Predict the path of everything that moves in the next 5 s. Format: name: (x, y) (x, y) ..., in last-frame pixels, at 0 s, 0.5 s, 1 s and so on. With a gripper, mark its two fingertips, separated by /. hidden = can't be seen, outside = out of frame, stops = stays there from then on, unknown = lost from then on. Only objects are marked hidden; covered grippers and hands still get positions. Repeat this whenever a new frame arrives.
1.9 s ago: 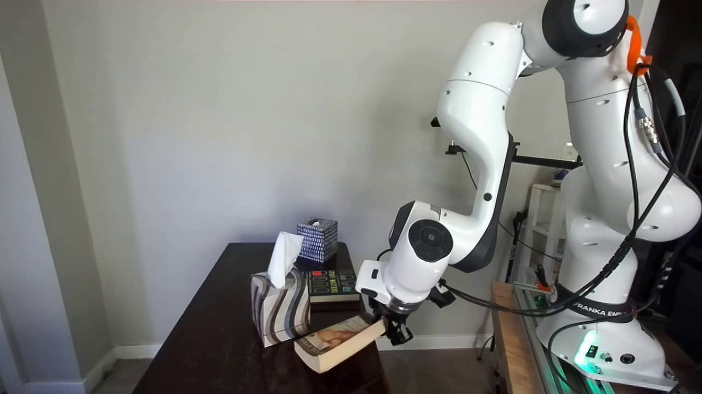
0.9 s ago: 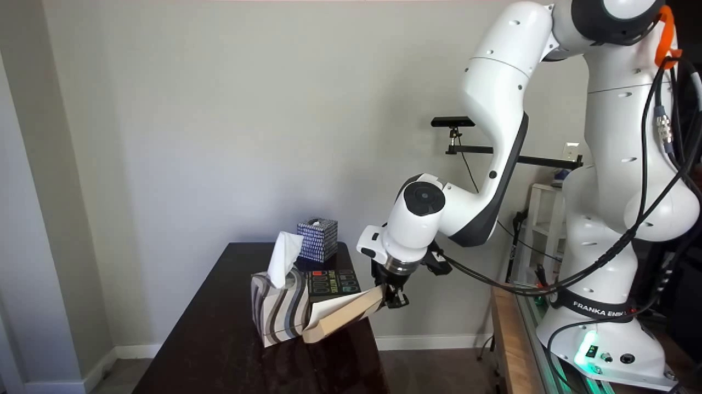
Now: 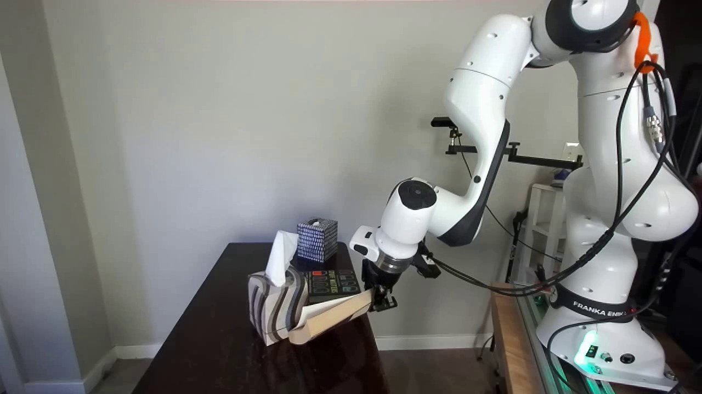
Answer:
thick paperback book: (332, 317) (328, 317) (331, 310) (332, 309) (329, 314) (329, 321) (329, 327) (329, 327) (326, 327) stops
gripper: (366, 298)/(371, 309) (362, 301)/(367, 312) (362, 286)/(368, 296) (359, 278)/(367, 287) (358, 278)/(366, 287) (359, 282)/(365, 289) (355, 282)/(369, 300) (352, 288)/(369, 312) (346, 293)/(361, 317) (347, 301)/(351, 311) (353, 312)/(353, 312)

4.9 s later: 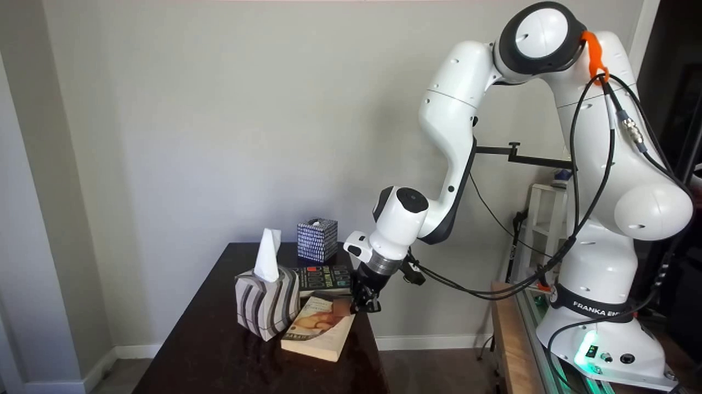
thick paperback book: (319, 327) (324, 329) (330, 331) stops
gripper: (352, 312)/(353, 312) (354, 314)/(354, 315) (367, 326)/(368, 326) (357, 306)/(366, 322) (351, 293)/(369, 323) (337, 292)/(357, 324) (331, 309)/(352, 342) (327, 312)/(348, 345) stops

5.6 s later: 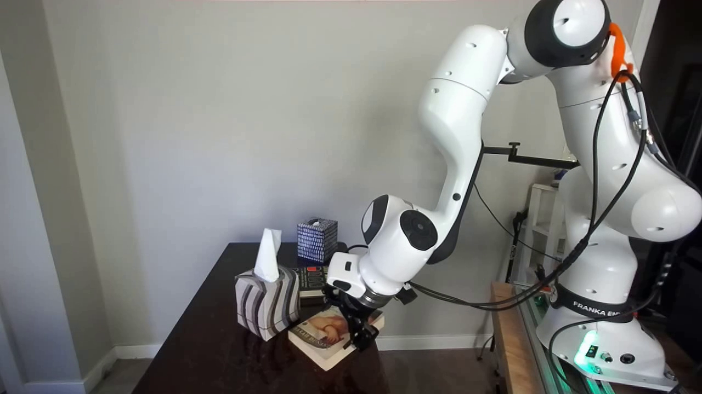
thick paperback book: (335, 333) (334, 332) (334, 331) (333, 330) (332, 328) (331, 328) (334, 320) (337, 308) (340, 294) (342, 277) (340, 262)
gripper: (325, 311)/(345, 345) (326, 305)/(345, 339) (328, 302)/(345, 335) (332, 303)/(344, 332) (336, 311)/(340, 322) (337, 310)/(337, 311) (340, 293)/(340, 294) (347, 277)/(347, 278) (350, 256)/(350, 257) (353, 239)/(353, 239) (351, 228)/(351, 229)

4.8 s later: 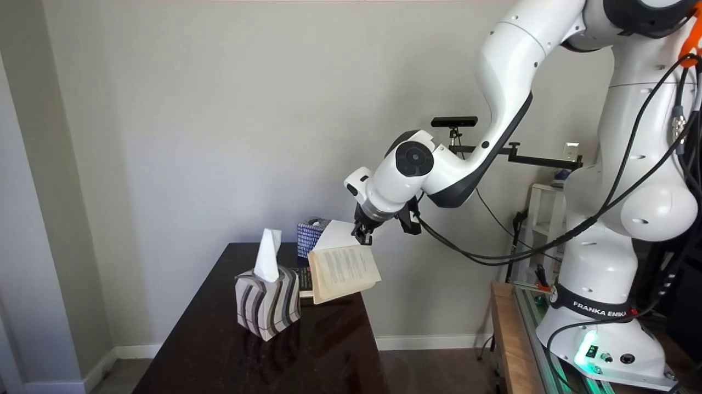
thick paperback book: (342, 267) (335, 254) (333, 256) (329, 255) (326, 256) (325, 257) (329, 265) (329, 265) (328, 263) (325, 264) (322, 266)
gripper: (353, 233)/(353, 233) (346, 220)/(346, 221) (343, 225)/(343, 225) (339, 224)/(339, 225) (336, 225)/(336, 225) (333, 230)/(333, 231) (335, 239)/(335, 239) (338, 238)/(338, 238) (333, 237)/(333, 237) (327, 241)/(327, 241) (319, 233)/(313, 244)

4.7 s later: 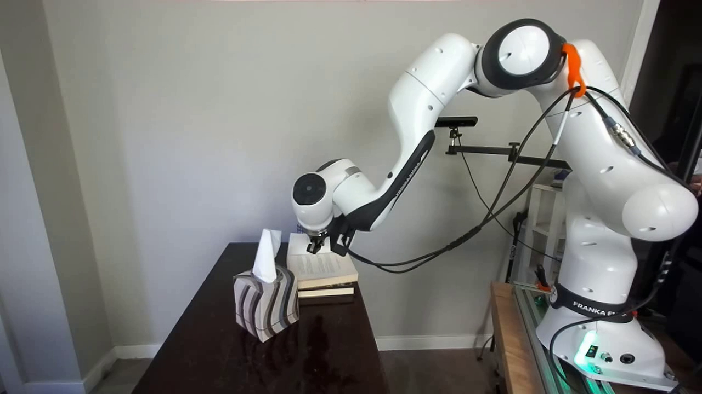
gripper: (322, 238)/(321, 242) (319, 231)/(309, 248) (334, 236)/(320, 262) (350, 247)/(343, 263) (350, 248)/(349, 250) (359, 245)/(359, 245) (359, 254)/(358, 257) (356, 248)/(354, 259) (351, 231)/(346, 251) (341, 243)/(338, 259) (335, 262)/(334, 267)

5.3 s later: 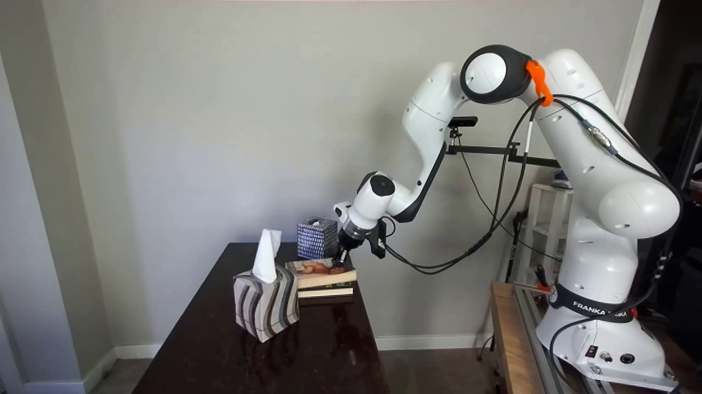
gripper: (334, 262)/(334, 264) (334, 263)/(334, 265) (334, 264)/(333, 265) (337, 261)/(337, 262) (336, 258)/(336, 260) (339, 245)/(338, 248) (350, 243)/(347, 255) (352, 238)/(346, 254) (344, 244)/(341, 251) (339, 254)/(339, 254) (333, 258)/(333, 258)

